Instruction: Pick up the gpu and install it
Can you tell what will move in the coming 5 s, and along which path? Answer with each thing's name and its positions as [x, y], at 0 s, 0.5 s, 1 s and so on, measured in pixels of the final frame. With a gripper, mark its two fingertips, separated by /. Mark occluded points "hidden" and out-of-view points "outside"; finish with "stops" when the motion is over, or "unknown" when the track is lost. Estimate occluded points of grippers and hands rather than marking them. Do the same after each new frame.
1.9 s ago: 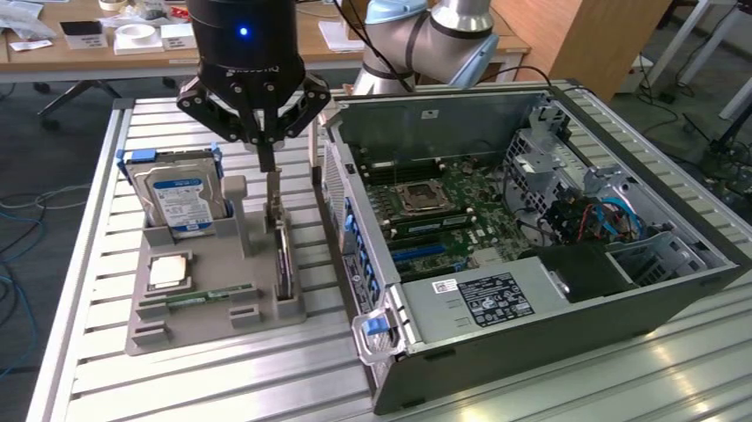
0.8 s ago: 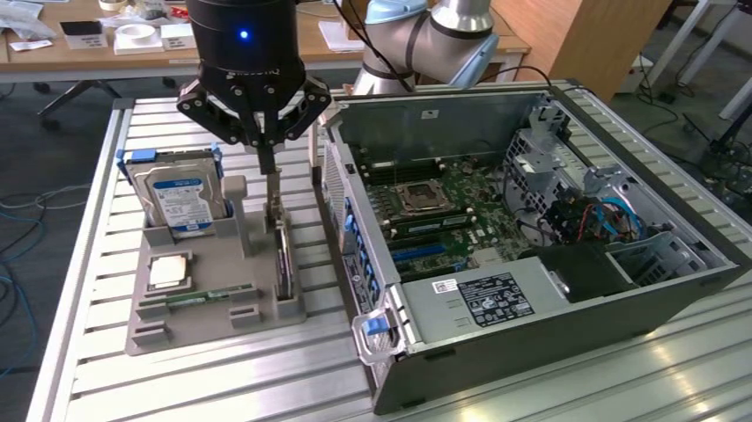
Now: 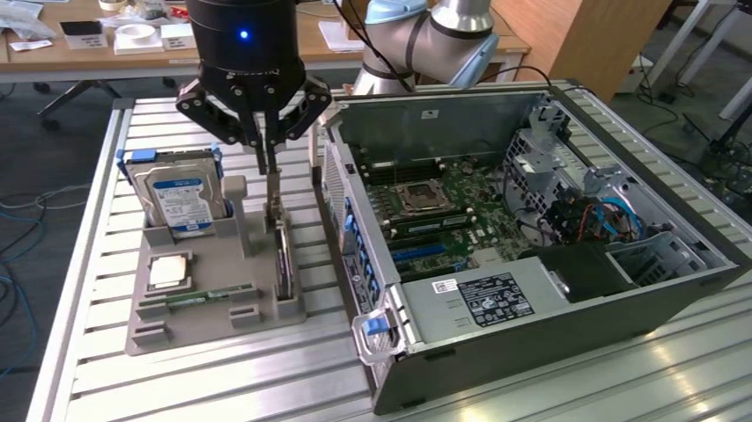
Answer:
gripper: [269, 170]/[267, 170] [278, 169]/[257, 170] [284, 168]/[252, 170] [284, 168]/[252, 170] [284, 168]/[252, 170] [284, 171]/[252, 174] [284, 174]/[252, 176] [284, 174]/[252, 176] [284, 174]/[252, 177] [284, 176]/[253, 179] [285, 182]/[254, 184]

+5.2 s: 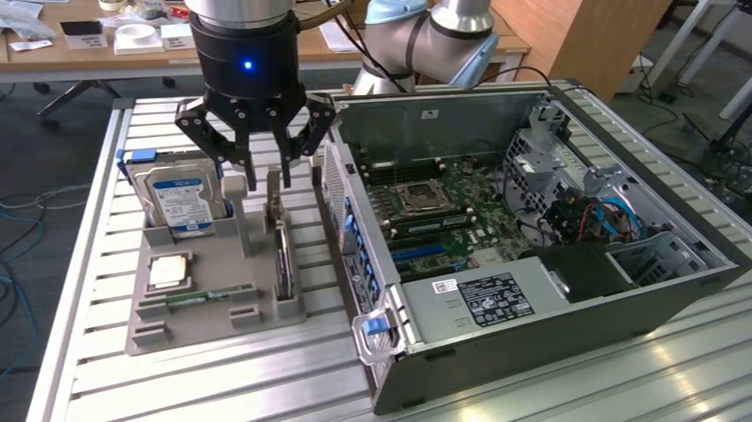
gripper: [285, 183]/[254, 186] [285, 183]/[254, 186] [285, 186]/[254, 188] [286, 190]/[255, 193] [286, 193]/[256, 196] [286, 193]/[256, 196] [286, 193]/[256, 196] [286, 195]/[255, 197] [285, 200]/[255, 203] [285, 206]/[256, 209] [285, 211]/[256, 214]

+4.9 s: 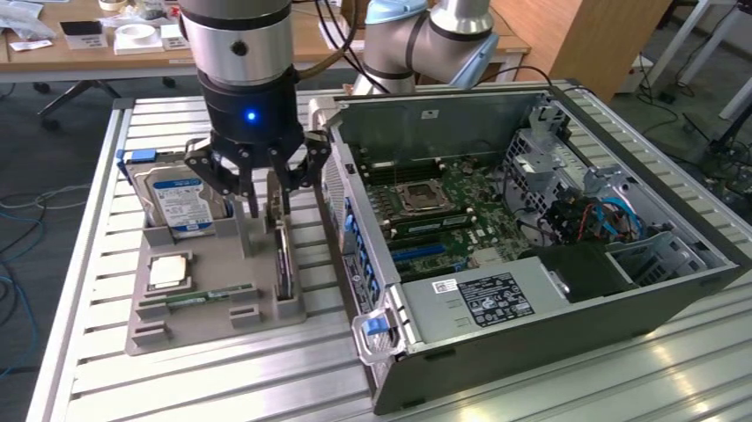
gripper: [285, 210]/[256, 213] [286, 215]/[257, 218] [286, 219]/[258, 222] [286, 220]/[258, 223] [286, 222]/[258, 225] [287, 227]/[259, 230] [287, 231]/[260, 234] [288, 231]/[261, 234] [289, 234]/[262, 237] stops

